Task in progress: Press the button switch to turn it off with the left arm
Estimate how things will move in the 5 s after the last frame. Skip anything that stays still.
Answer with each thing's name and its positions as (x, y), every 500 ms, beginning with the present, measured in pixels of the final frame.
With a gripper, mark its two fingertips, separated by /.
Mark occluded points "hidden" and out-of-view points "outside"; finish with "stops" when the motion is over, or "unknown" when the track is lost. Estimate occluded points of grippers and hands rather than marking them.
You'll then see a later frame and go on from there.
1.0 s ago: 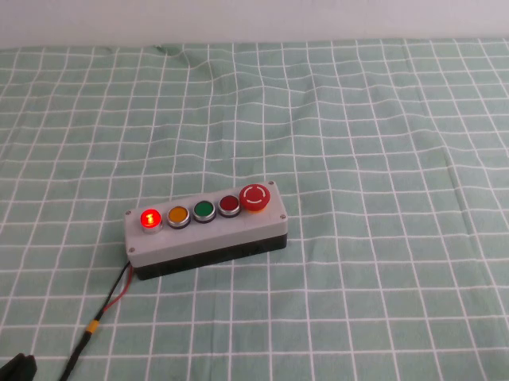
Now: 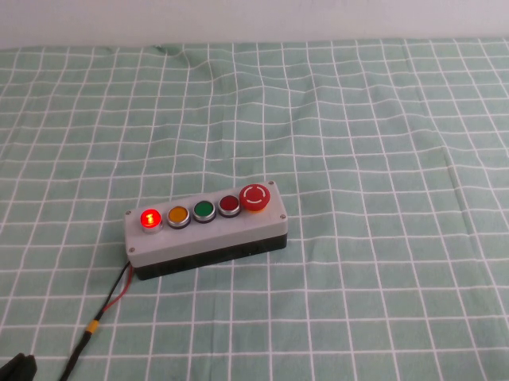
robot's left gripper: (28, 367)/(28, 367) outside outside outside outside outside (75, 187)/(75, 187) (123, 188)/(123, 188) (153, 210)/(153, 210) (134, 157)/(134, 157) outside

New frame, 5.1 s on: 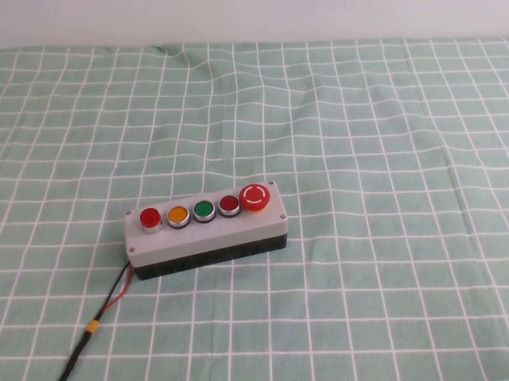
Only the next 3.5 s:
robot's left gripper: outside outside outside (12, 337)/(12, 337) outside (17, 366)/(17, 366) (17, 366)/(17, 366) unknown

